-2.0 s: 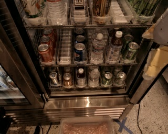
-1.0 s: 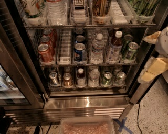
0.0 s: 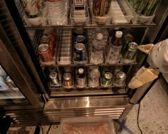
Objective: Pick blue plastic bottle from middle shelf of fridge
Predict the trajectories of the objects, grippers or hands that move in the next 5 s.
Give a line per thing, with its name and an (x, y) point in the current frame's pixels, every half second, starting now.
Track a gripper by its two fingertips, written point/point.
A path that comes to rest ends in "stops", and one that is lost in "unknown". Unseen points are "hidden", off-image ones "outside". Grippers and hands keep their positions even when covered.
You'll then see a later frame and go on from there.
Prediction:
robot gripper with yellow fingers: (130, 87)/(138, 47) (125, 87)/(137, 49) (119, 87)/(136, 52) (117, 85)/(136, 50) (116, 78)/(130, 54) (117, 70)/(123, 60) (118, 64)/(120, 62) (117, 65)/(122, 59) (111, 68)/(132, 52) (108, 68)/(138, 49) (110, 63)/(132, 51)

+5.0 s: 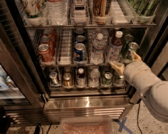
robot gripper with yellow fingers: (110, 63)/(132, 51) (111, 61)/(128, 52) (110, 61)/(127, 53) (109, 60)/(126, 52) (108, 58)/(125, 51) (107, 56)/(124, 49) (106, 55)/(123, 48) (107, 53)/(123, 48) (106, 53)/(123, 48) stops

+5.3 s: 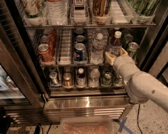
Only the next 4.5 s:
tea bottle with blue label and white cap: (114, 47) (116, 48) (117, 46) (118, 43) (117, 42) (118, 43) (117, 49) (115, 56) (112, 58) (90, 65)
tea bottle with blue label and white cap: (113, 41) (113, 41) (113, 41) (113, 42) (114, 44) (115, 46) hidden hidden (115, 47) (115, 47)
robot gripper with yellow fingers: (106, 53)/(122, 48) (107, 52)/(123, 48) (108, 50)/(124, 46) (109, 46)/(125, 43) (109, 45)/(125, 41) (109, 48)/(125, 43) (108, 56)/(125, 49) (106, 65)/(122, 54) (104, 66)/(120, 55) (83, 77)/(97, 60)

